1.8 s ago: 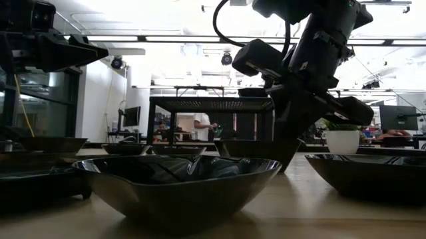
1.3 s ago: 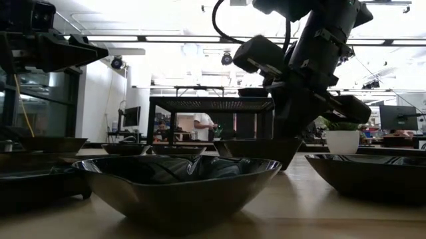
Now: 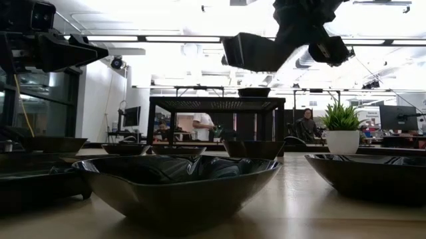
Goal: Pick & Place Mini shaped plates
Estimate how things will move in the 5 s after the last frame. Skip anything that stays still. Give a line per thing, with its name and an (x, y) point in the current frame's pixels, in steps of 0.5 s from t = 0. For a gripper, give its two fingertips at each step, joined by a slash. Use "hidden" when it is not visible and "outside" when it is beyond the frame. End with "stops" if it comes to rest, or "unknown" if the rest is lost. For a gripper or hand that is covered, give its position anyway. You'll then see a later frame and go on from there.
black hexagonal mini plate: (257, 53) (254, 43) (254, 44) (255, 42) (254, 48) (252, 55) (250, 55) (249, 55) (249, 57) (251, 62) (253, 70)
robot's right gripper: (272, 58)/(272, 58) (268, 46)/(268, 47) (266, 51)/(266, 51) (266, 48)/(266, 48) (266, 53)/(266, 53) (263, 57)/(263, 57) (269, 64)/(269, 64) (259, 61)/(259, 61) (261, 50)/(261, 50) (263, 60)/(263, 60) (264, 77)/(264, 77)

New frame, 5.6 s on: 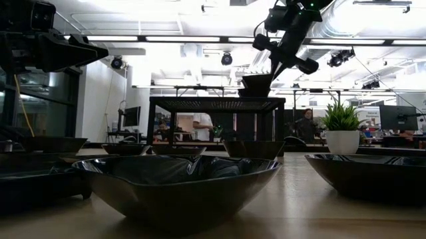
black hexagonal mini plate: (257, 82) (258, 85) (258, 87) (258, 87) (257, 88) (253, 84) (254, 86) (254, 89) stops
robot's right gripper: (271, 82)/(271, 82) (270, 83)/(271, 83) (268, 82)/(270, 83) (266, 81)/(268, 82) (266, 81)/(268, 82) (266, 81)/(266, 81) (266, 81)/(267, 81) (265, 80)/(268, 82) (264, 78)/(267, 80) (267, 60)/(269, 62) (280, 51)/(283, 53)

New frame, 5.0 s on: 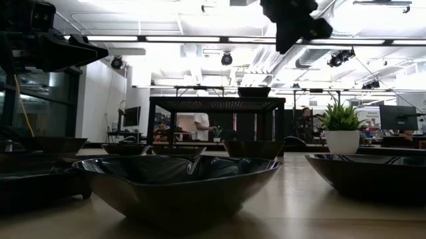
black hexagonal mini plate: (254, 151) (254, 151) (254, 151) (254, 151) (254, 151) (254, 151) (254, 151) (254, 151) (254, 151) (252, 150) (248, 129)
robot's right gripper: (280, 52)/(283, 54) (278, 68)/(286, 71) (271, 104)/(282, 103) (268, 124)/(278, 124) (264, 133)/(274, 134) (260, 134)/(271, 136) (267, 140)/(278, 141) (268, 147)/(279, 148) (269, 147)/(279, 148) (273, 148)/(274, 148) (265, 130)/(265, 130)

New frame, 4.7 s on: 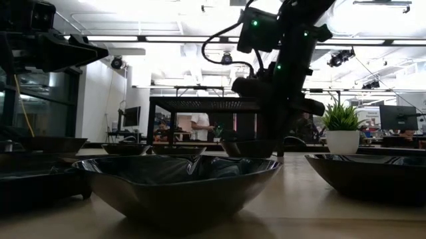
black hexagonal mini plate: (250, 150) (246, 110) (243, 41) (245, 38) (248, 44) (252, 52) (253, 59) (254, 69) (255, 78) (254, 81) (253, 83)
robot's right gripper: (268, 144)/(269, 144) (261, 105)/(261, 106) (259, 45)/(260, 45) (259, 44)/(259, 44) (260, 50)/(260, 50) (267, 55)/(267, 55) (259, 62)/(259, 62) (262, 76)/(262, 76) (271, 80)/(271, 80) stops

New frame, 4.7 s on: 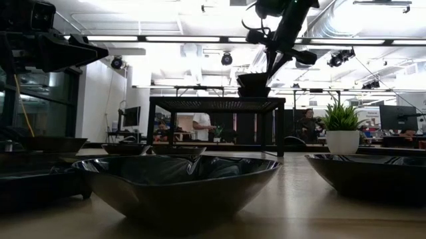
black hexagonal mini plate: (253, 81) (254, 84) (253, 91) stops
robot's right gripper: (268, 79)/(268, 79) (267, 79)/(269, 79) (266, 79)/(270, 80) (263, 77)/(267, 78) (267, 74)/(271, 76) (284, 72)/(288, 73) (293, 56)/(296, 58) (310, 34)/(314, 37) (338, 61)/(345, 64) (348, 116)/(361, 119) (356, 117)/(367, 121)

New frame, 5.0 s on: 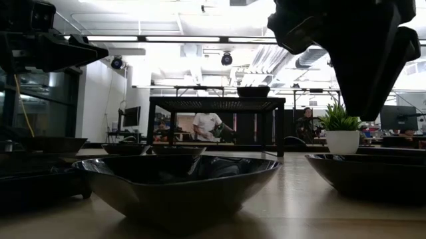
black rounded mini plate: (378, 177) (378, 177) (378, 177) (378, 177) (369, 174) (354, 169) (340, 164) (288, 119) (233, 80) (210, 71) (204, 72)
robot's right gripper: (356, 117)/(367, 121) (363, 148)/(372, 147) (353, 156)/(362, 155) (352, 164)/(361, 162) (355, 163)/(359, 162) (356, 162)/(356, 161) (338, 149)/(338, 149) (297, 100)/(297, 100) (250, 73)/(250, 73) (208, 60)/(208, 60) (219, 72)/(219, 72)

